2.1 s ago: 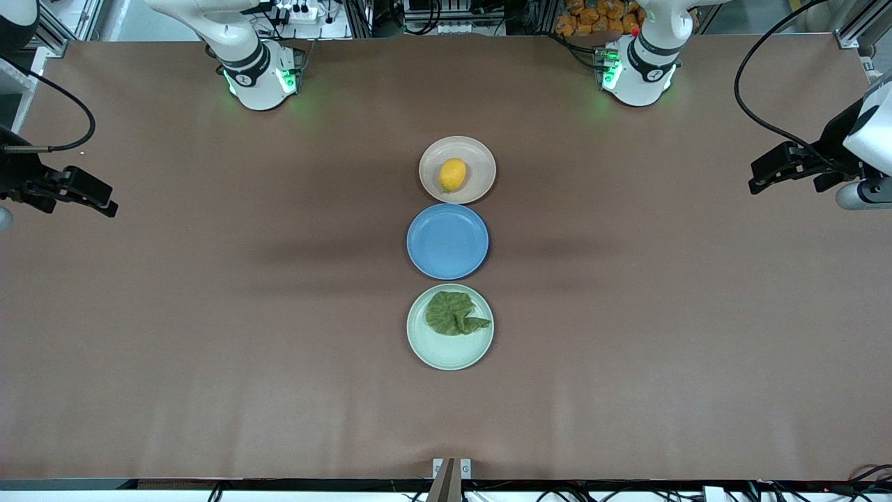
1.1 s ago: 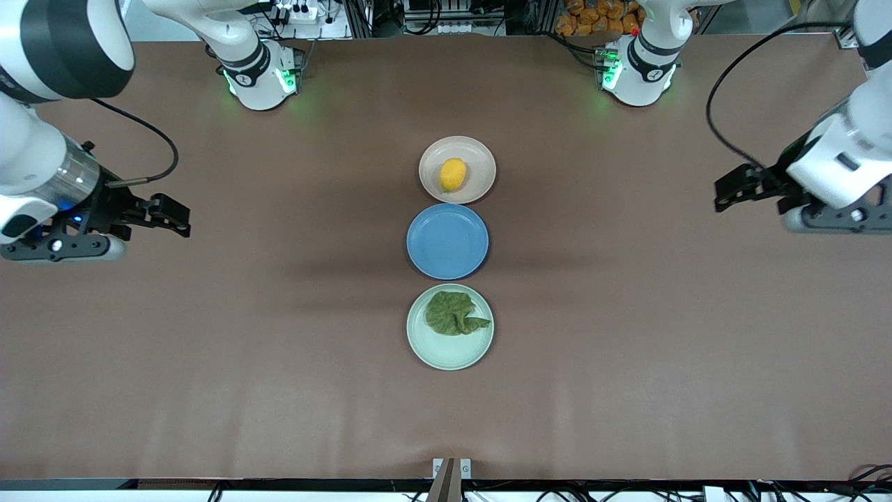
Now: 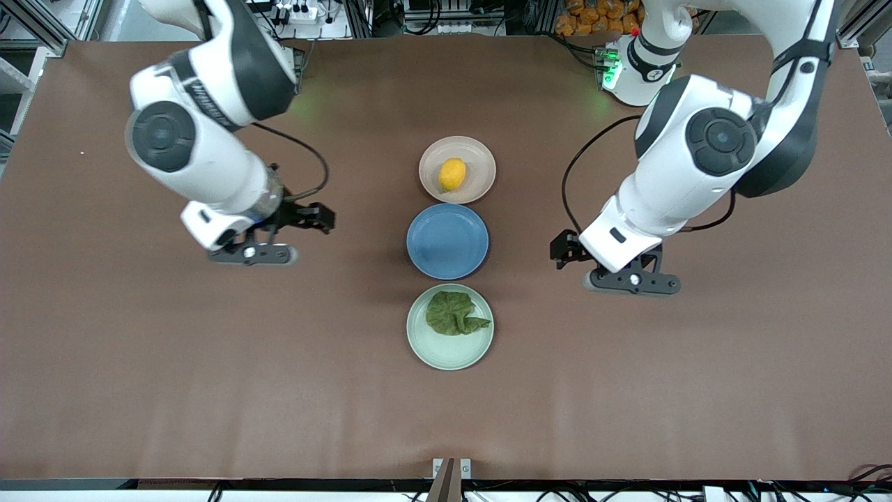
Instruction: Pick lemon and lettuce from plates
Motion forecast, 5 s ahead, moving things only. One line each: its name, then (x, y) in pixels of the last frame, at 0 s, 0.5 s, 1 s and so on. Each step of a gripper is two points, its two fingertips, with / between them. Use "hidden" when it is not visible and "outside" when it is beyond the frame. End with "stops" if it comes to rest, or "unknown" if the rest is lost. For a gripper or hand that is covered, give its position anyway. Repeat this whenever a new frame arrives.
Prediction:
yellow lemon: (453, 174) (453, 174) (453, 174) (453, 174) (453, 174) (453, 174) (453, 174) (453, 174) (443, 189) (388, 218) (323, 249)
green lettuce leaf: (454, 314) (454, 314) (454, 314) (454, 314) (454, 314) (456, 314) (463, 317) (466, 323) (493, 325) (547, 316) (607, 305)
robot's left gripper: (560, 265)/(609, 269) (491, 287)/(535, 292) (459, 303)/(497, 311) (453, 312)/(488, 322) (453, 316)/(481, 325) (455, 319)/(480, 326) (466, 324)/(469, 325) (468, 330)/(468, 331) (496, 329)/(497, 329) (577, 325)/(577, 325) (620, 310)/(621, 310)
robot's right gripper: (277, 229)/(324, 229) (351, 207)/(394, 209) (404, 185)/(442, 191) (427, 175)/(460, 185) (429, 178)/(461, 190) (436, 172)/(468, 183) (440, 167)/(471, 177) (445, 170)/(467, 177) (441, 178)/(465, 186) (379, 218)/(405, 223) (307, 246)/(334, 247)

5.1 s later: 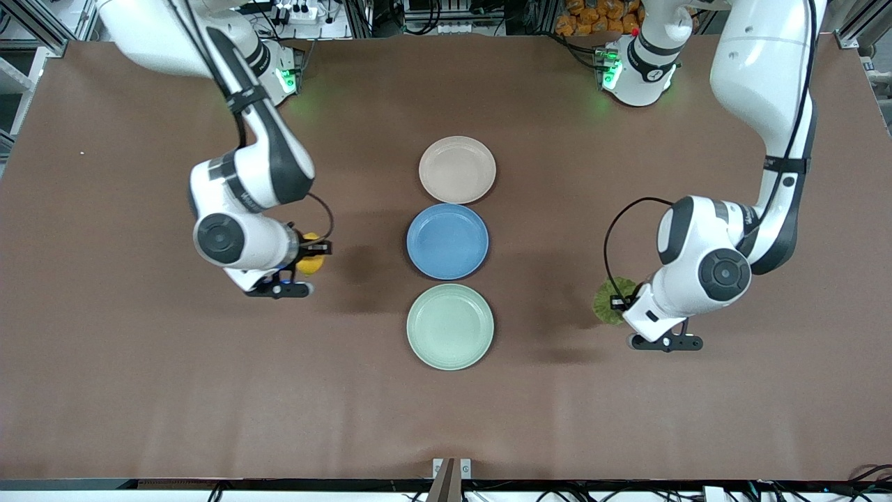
yellow lemon: (309, 255) (279, 258) (266, 259) stops
green lettuce leaf: (619, 303) (629, 308) stops
robot's left gripper: (626, 310)/(627, 310) (642, 318)/(643, 318) (638, 326)/(661, 325) (678, 311)/(725, 309) (718, 264)/(772, 262) (732, 241)/(789, 239) (737, 226)/(795, 225) (738, 219)/(797, 217) (742, 213)/(801, 212) (745, 197)/(805, 195) (745, 194)/(804, 192)
robot's right gripper: (296, 249)/(322, 249) (257, 258)/(283, 255) (254, 257)/(279, 254) (252, 259)/(276, 256) (234, 256)/(270, 253) (168, 249)/(210, 246) (82, 225)/(134, 224) (62, 213)/(118, 211) (66, 209)/(124, 206) (65, 210)/(124, 209) (59, 220)/(120, 220)

